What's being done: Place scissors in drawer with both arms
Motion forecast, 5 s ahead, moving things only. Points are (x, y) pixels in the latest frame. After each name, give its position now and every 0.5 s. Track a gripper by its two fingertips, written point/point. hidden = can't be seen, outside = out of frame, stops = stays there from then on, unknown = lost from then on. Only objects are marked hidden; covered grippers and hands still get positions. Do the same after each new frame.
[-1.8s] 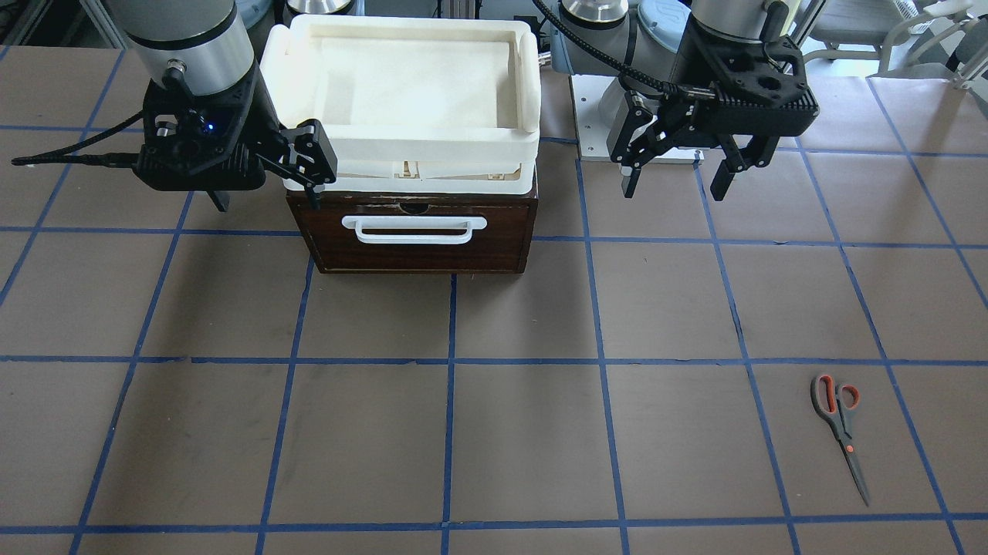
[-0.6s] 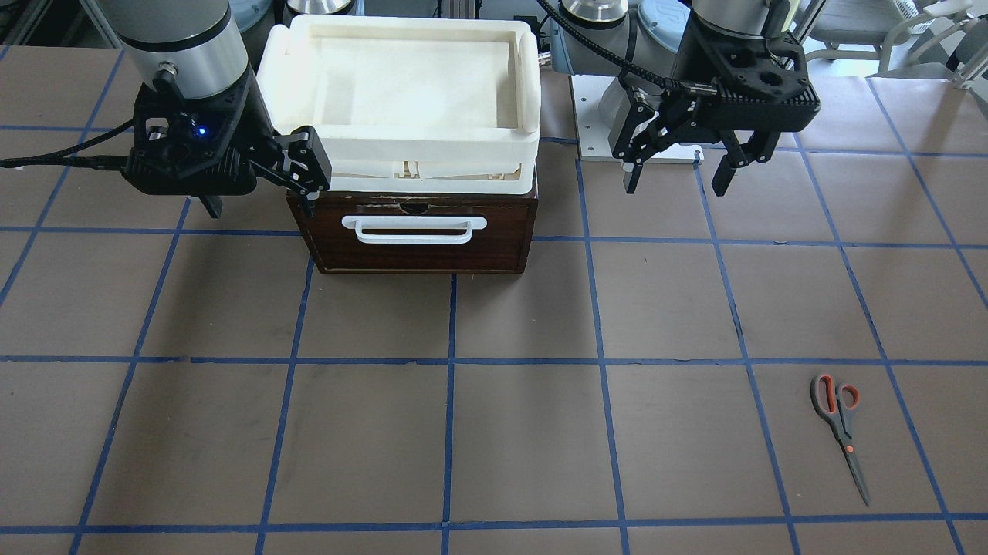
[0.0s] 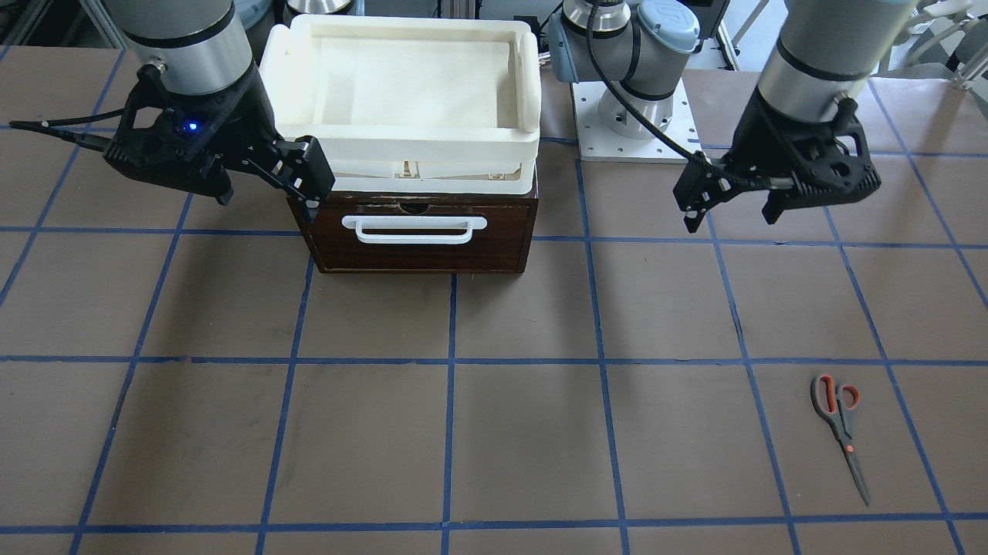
robot's left gripper: (761, 220)/(689, 228) (784, 304)/(721, 312) (812, 367)/(753, 370) (853, 410)/(795, 406) (877, 435)/(820, 431) (874, 438)/(820, 434) (864, 436)/(820, 434) (862, 434)/(821, 433) (858, 432)/(821, 431) (848, 430)/(825, 429) (849, 430)/(829, 429)
robot's right gripper: (309, 219)/(229, 202) (341, 228)/(274, 195) (399, 254)/(351, 208) (424, 286)/(393, 233) (434, 294)/(410, 239) (436, 291)/(417, 235) (432, 282)/(414, 225) stops

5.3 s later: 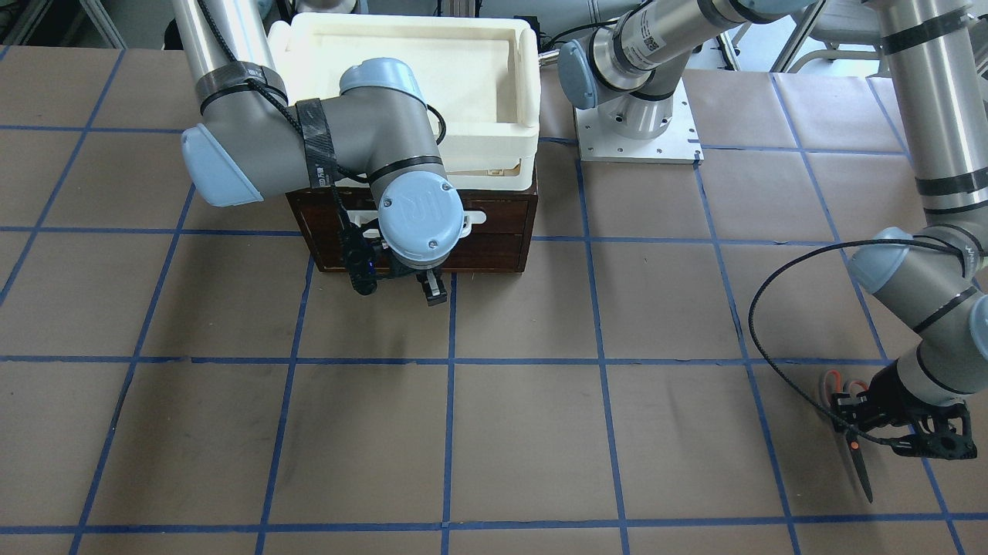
orange-handled scissors: (848, 424) (844, 398) (828, 364) (787, 311) (745, 261) (691, 235) (661, 223) (666, 228) stops
wooden drawer with white handle: (415, 207) (415, 212) (415, 217) (414, 221) (414, 226) (414, 234) (413, 242) (412, 248) (412, 253) (412, 258) (410, 262)
robot's left gripper: (856, 428)/(835, 427) (860, 415)/(839, 413) (841, 366)/(818, 362) (794, 293)/(769, 289) (732, 244)/(707, 241) (688, 224)/(662, 220) (669, 227)/(644, 219) stops
robot's right gripper: (426, 278)/(410, 224) (426, 287)/(409, 232) (424, 307)/(405, 252) (421, 316)/(398, 262) (425, 327)/(399, 274) (428, 340)/(401, 288) (426, 358)/(399, 304) (426, 365)/(397, 311) (424, 377)/(395, 322) (425, 384)/(395, 329) (417, 393)/(387, 338)

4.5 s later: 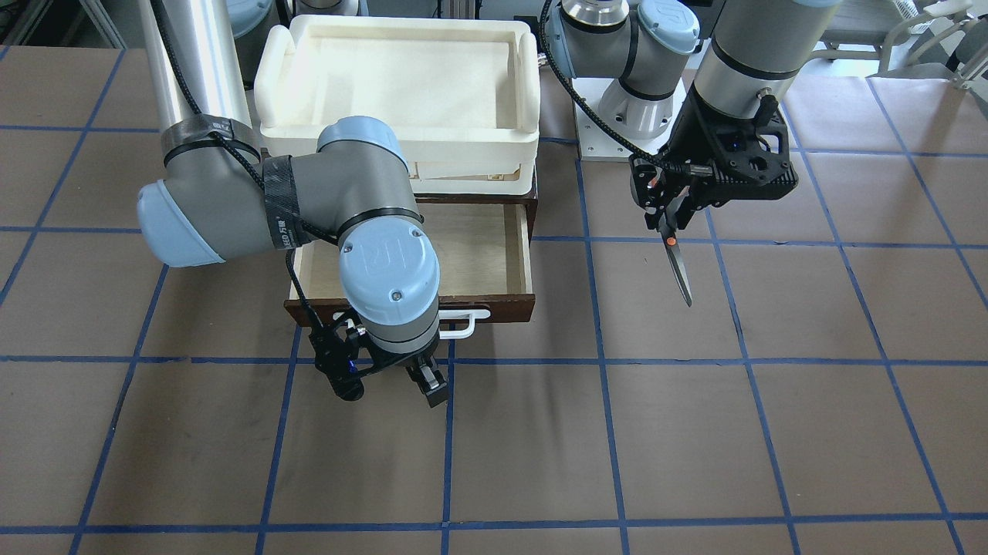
orange-handled scissors: (668, 228) (667, 228) (666, 228) (659, 227) (627, 222) (596, 217) (567, 222) (539, 232) (481, 244) (438, 253) (424, 255)
robot's left gripper: (675, 226)/(650, 226) (673, 225)/(648, 225) (672, 225)/(647, 225) (672, 225)/(647, 225) (666, 227)/(641, 225) (619, 223)/(598, 209) (578, 222)/(571, 202) (536, 241)/(535, 220) (468, 255)/(468, 234) (428, 264)/(430, 243) (412, 275)/(413, 255)
robot's right gripper: (425, 384)/(396, 329) (418, 392)/(387, 338) (414, 397)/(383, 342) (414, 392)/(382, 336) (393, 370)/(346, 320) (359, 312)/(287, 283) (333, 270)/(246, 267) (299, 264)/(207, 267) (291, 257)/(201, 259) (290, 239)/(203, 241) (288, 234)/(202, 235)

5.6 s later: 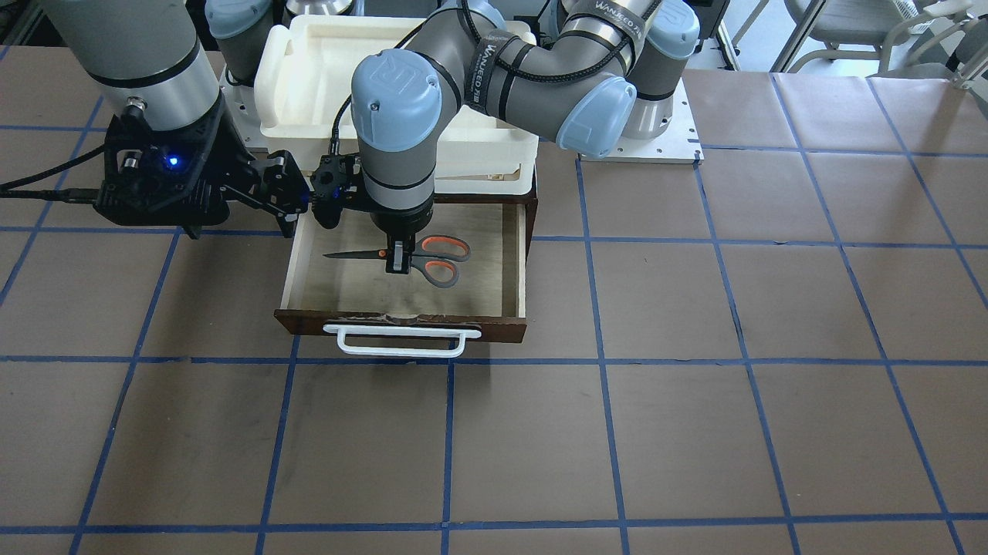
robot's left gripper: (402, 268)/(404, 248) (402, 266)/(404, 246) (402, 279)/(405, 228) (400, 281)/(404, 226) (422, 301)/(421, 242) (515, 303)/(490, 242) (664, 230)/(592, 188) (727, 188)/(641, 181) (723, 169)/(646, 177) (717, 149)/(642, 158) (714, 145)/(639, 152)

